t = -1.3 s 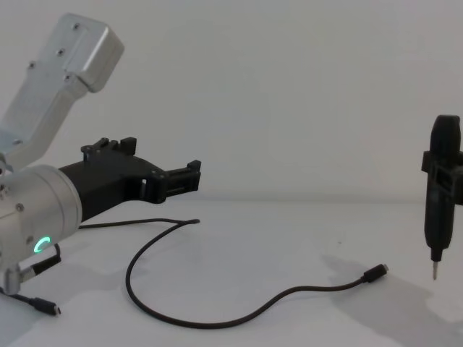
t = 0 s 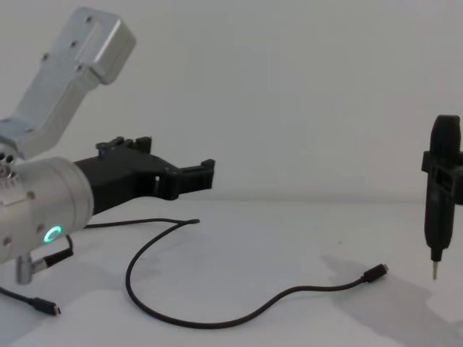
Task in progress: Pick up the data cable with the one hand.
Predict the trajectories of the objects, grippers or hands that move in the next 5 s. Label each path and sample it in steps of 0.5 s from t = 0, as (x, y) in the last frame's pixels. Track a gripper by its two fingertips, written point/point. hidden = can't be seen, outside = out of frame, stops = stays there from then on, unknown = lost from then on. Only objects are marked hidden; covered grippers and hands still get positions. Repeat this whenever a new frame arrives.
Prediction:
black data cable: (175, 282) (175, 282) (175, 282) (175, 282) (175, 282) (175, 282) (175, 282) (175, 282) (173, 280) (168, 276) (167, 274)
left gripper: (211, 173)/(148, 148) (236, 196)/(180, 171) (262, 219)/(212, 193) (278, 239)/(231, 213) (293, 257)/(247, 231) (299, 279)/(254, 249) (304, 294)/(259, 261) (304, 300)/(261, 267) (297, 296)/(267, 273) (285, 288)/(276, 279) (280, 286)/(277, 281)

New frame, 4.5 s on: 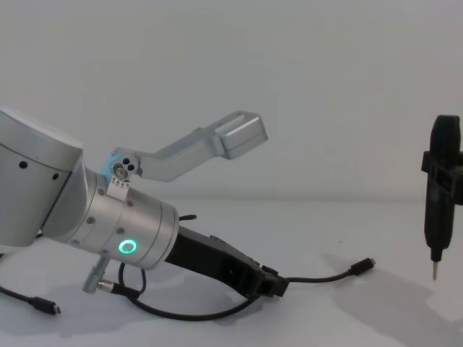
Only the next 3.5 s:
black data cable: (168, 276) (167, 274) (175, 258) (182, 242) (186, 233) (186, 230) stops
black electric screwdriver: (441, 189) (441, 189) (441, 144) (441, 100) (443, 74) (442, 69) (441, 74) (438, 81)
left gripper: (285, 288)/(276, 279) (280, 286)/(277, 281) (290, 253)/(287, 248) (300, 221)/(297, 216) (305, 205)/(302, 199) (306, 201)/(304, 195) stops
right gripper: (425, 162)/(440, 160) (425, 162)/(440, 160) (427, 116)/(441, 117) (429, 71)/(443, 73) (431, 45)/(445, 48) (430, 41)/(444, 44) (430, 47)/(443, 50) (426, 55)/(440, 58)

